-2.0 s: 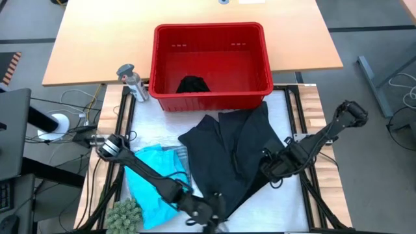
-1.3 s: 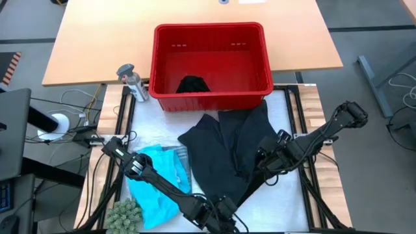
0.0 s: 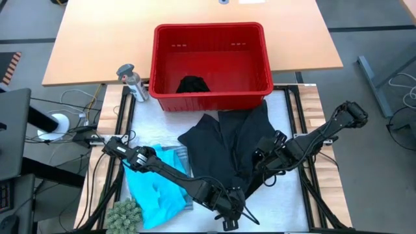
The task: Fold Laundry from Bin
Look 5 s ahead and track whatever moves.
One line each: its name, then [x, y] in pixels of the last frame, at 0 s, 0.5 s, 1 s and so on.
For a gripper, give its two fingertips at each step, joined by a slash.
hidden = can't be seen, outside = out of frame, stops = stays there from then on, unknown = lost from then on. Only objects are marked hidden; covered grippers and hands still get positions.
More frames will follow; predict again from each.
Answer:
black shorts: [229, 153] [229, 153] [229, 152] [229, 151] [229, 151] [229, 151] [229, 151] [229, 151] [228, 149] [228, 144] [229, 138]
left gripper: [236, 199]/[233, 198] [235, 199]/[232, 197] [233, 198]/[231, 197] [232, 198]/[230, 196] [234, 202]/[229, 197] [235, 206]/[228, 202] [235, 202]/[230, 199] [233, 199]/[231, 198] [229, 197]/[227, 196] [221, 180]/[219, 179] [211, 160]/[210, 158]
right gripper: [252, 171]/[251, 168] [252, 171]/[251, 168] [252, 171]/[250, 168] [252, 171]/[250, 168] [255, 168]/[254, 165] [255, 166]/[254, 163] [255, 166]/[253, 164] [254, 166]/[253, 164] [254, 166]/[253, 163] [256, 159]/[255, 156] [259, 151]/[258, 148]

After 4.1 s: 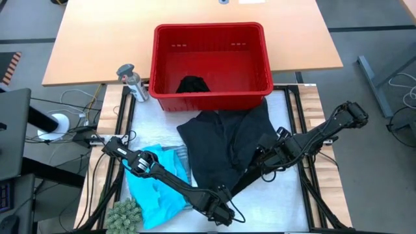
black shorts: [228, 149] [228, 143] [229, 137] [226, 114] [228, 96] [235, 82] [235, 113] [239, 143] [247, 158] [250, 163] [250, 163]
left gripper: [228, 196]/[226, 195] [219, 176]/[217, 175] [209, 156]/[208, 154] [185, 108]/[185, 105] [180, 79]/[180, 76] [182, 65]/[182, 62] [192, 115]/[192, 112] [198, 163]/[198, 161] [199, 184]/[200, 179] [202, 192]/[202, 185] [209, 198]/[206, 191]
right gripper: [254, 166]/[253, 163] [257, 157]/[256, 155] [259, 149]/[259, 146] [271, 105]/[271, 103] [277, 77]/[277, 75] [293, 64]/[293, 61] [288, 99]/[288, 96] [288, 155]/[287, 152] [287, 188]/[286, 185] [284, 194]/[282, 191] [282, 195]/[281, 193]

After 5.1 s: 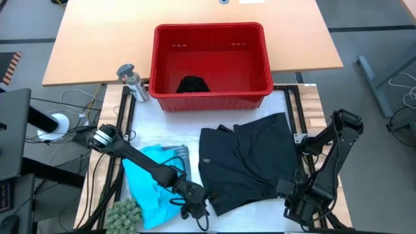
black shorts: [250, 163] [250, 163] [250, 161] [250, 159] [250, 159] [250, 158] [250, 158] [250, 156] [240, 157] [228, 160] [225, 161]
left gripper: [211, 199]/[207, 192] [218, 203]/[213, 198] [220, 202]/[216, 198] [219, 199]/[217, 197] [218, 198]/[215, 195] [218, 197]/[215, 195] [219, 197]/[217, 195] [221, 194]/[219, 192] [217, 189]/[215, 187] [208, 187]/[207, 185] [205, 188]/[204, 186]
right gripper: [281, 196]/[280, 193] [281, 196]/[280, 193] [281, 195]/[280, 192] [280, 194]/[279, 192] [280, 194]/[279, 192] [280, 194]/[279, 192] [280, 194]/[279, 192] [280, 194]/[280, 191] [278, 198]/[280, 189] [263, 199]/[268, 187] [245, 163]/[245, 151]

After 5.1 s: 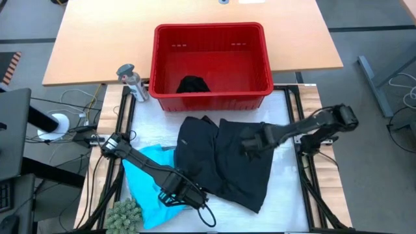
black shorts: [225, 161] [225, 161] [225, 161] [226, 161] [229, 161] [232, 161] stops
right gripper: [241, 154]/[240, 142] [240, 147]/[239, 138] [239, 141]/[238, 134] [238, 134]/[237, 131] [250, 136]/[249, 133] [256, 140]/[256, 137] [257, 142]/[256, 136] [265, 172]/[264, 162] [257, 205]/[259, 196] [258, 206]/[261, 199] [260, 207]/[262, 202]

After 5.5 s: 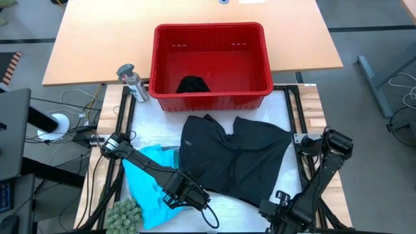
right gripper: [261, 208]/[263, 205] [254, 207]/[260, 201] [249, 205]/[255, 200] [259, 211]/[263, 208] [258, 209]/[264, 203] [254, 206]/[258, 201] [255, 206]/[258, 201] [244, 177]/[246, 172] [234, 148]/[234, 142] [230, 132]/[228, 128] [232, 126]/[231, 123]

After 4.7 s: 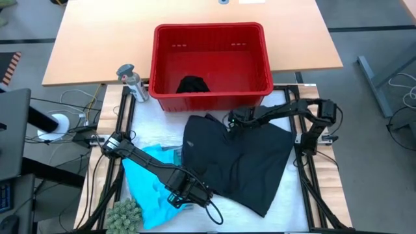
black shorts: [236, 163] [236, 161] [235, 160] [232, 160] [227, 161] [224, 160] [224, 159] [225, 159] [225, 159] [225, 161] [225, 164]
left gripper: [211, 190]/[209, 188] [211, 190]/[209, 188] [211, 189]/[209, 187] [210, 189]/[209, 187] [209, 189]/[208, 187] [209, 187]/[207, 185] [212, 187]/[210, 184] [216, 188]/[215, 185] [221, 188]/[219, 186] [222, 191]/[220, 188] [222, 194]/[221, 191]
right gripper: [229, 129]/[228, 126] [236, 124]/[234, 121] [246, 149]/[242, 142] [235, 173]/[232, 167] [214, 184]/[212, 181] [203, 180]/[201, 177] [207, 181]/[205, 178] [215, 185]/[213, 181] [222, 188]/[220, 185] [217, 188]/[215, 184] [216, 187]/[214, 184]

